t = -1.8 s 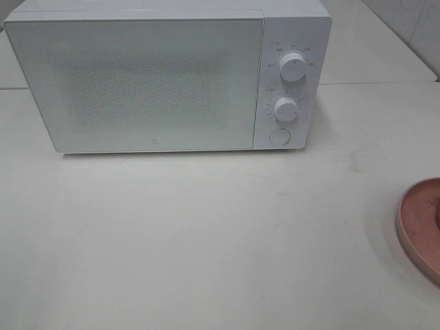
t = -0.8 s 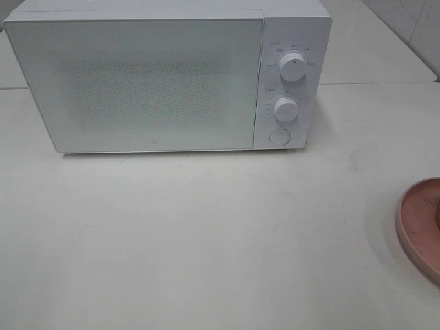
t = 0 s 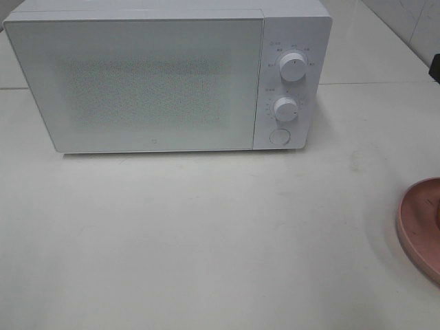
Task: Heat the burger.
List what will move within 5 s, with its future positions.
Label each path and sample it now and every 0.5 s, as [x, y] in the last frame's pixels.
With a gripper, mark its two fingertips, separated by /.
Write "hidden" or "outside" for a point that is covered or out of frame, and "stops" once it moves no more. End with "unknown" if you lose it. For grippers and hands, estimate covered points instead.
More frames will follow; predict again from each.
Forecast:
black robot gripper: outside [411, 43]/[417, 40] [366, 75]/[372, 73] [321, 113]/[328, 111] [304, 128]/[310, 127] [309, 134]/[314, 133] [318, 148]/[320, 144] [297, 152]/[298, 148] [284, 146]/[285, 142] [278, 141]/[279, 138] [278, 139]/[279, 136]

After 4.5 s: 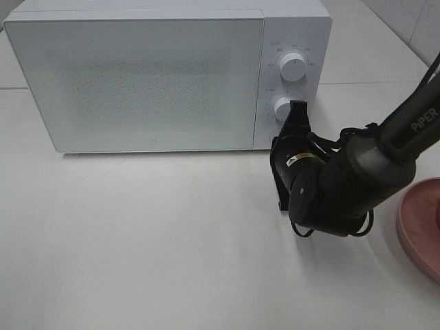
white microwave door: [142, 85] [142, 85] [142, 87] [137, 102] [95, 138] [79, 150] stops
black robot gripper: [278, 141]/[279, 138] [278, 139]/[279, 136] [278, 138]/[279, 135] [278, 138]/[279, 134] [278, 138]/[279, 135] [275, 142]/[275, 138] [279, 160]/[281, 156] [285, 183]/[290, 178] [312, 219]/[324, 213] [352, 223]/[374, 211] [381, 220]/[410, 203]

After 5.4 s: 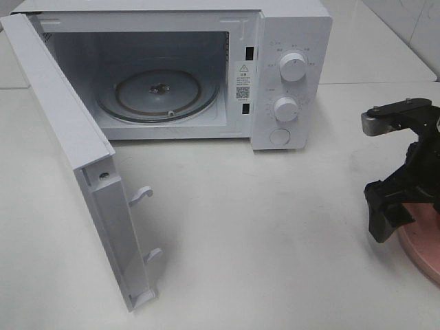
pink plate: [439, 234] [439, 234] [439, 234] [439, 234] [439, 234] [439, 234] [439, 225] [439, 217] [439, 207] [437, 200] [437, 195]
black robot gripper: [389, 230]/[417, 213] [398, 251]/[424, 233] [401, 258]/[424, 241] [404, 258]/[423, 243] [407, 258]/[423, 245] [411, 257]/[423, 247] [414, 257]/[423, 247] [416, 258]/[424, 247] [415, 259]/[422, 248] [415, 252]/[420, 241] [429, 250]/[432, 239]

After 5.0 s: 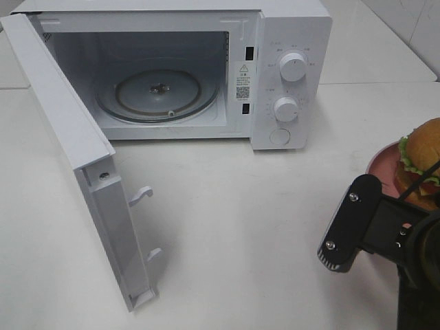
pink plate: [437, 195] [412, 195] [373, 191] [332, 191] [307, 186] [285, 179] [270, 173] [255, 167] [254, 170] [238, 151] [214, 126]
burger: [438, 167] [408, 168] [362, 160] [311, 160] [282, 156] [258, 150] [243, 146] [228, 142] [226, 147] [213, 128] [194, 103]
black robot gripper: [429, 250]/[432, 239] [419, 250]/[422, 239] [391, 245]/[394, 234] [358, 242]/[360, 231] [337, 234]/[340, 223] [321, 224]/[324, 213] [314, 211]/[316, 200] [306, 198]/[309, 187] [307, 199]/[310, 189] [287, 177]/[290, 167] [259, 148]/[262, 139]

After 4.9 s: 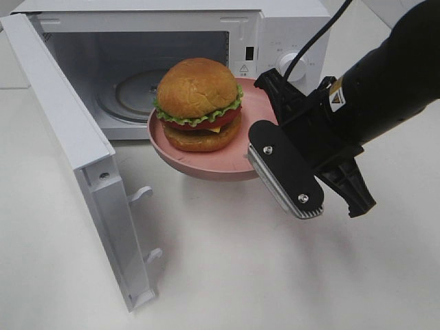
pink plate: [219, 129] [194, 118] [172, 108] [161, 102] [161, 98] [161, 95] [161, 92] [158, 91] stops
burger: [199, 105] [176, 95] [155, 87] [144, 81] [144, 77] [144, 73] [143, 70] stops
black robot gripper: [265, 151]/[267, 142] [237, 137]/[240, 128] [212, 125]/[215, 116] [197, 118]/[199, 110] [193, 116]/[196, 108] [190, 114]/[192, 106] [186, 112]/[189, 104] [182, 111]/[185, 103] [179, 111]/[182, 100] [175, 120]/[183, 96] [182, 132]/[191, 101]

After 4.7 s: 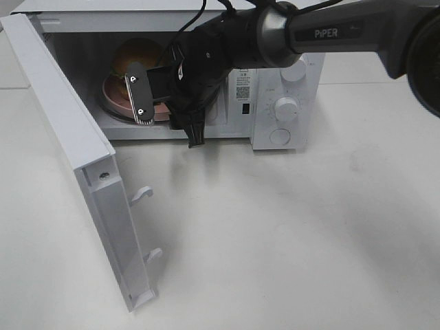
black robot gripper: [175, 126]/[185, 97] [188, 136]/[196, 103] [205, 141]/[212, 106] [230, 145]/[238, 111] [267, 165]/[278, 131] [326, 195]/[339, 163] outside outside outside outside outside

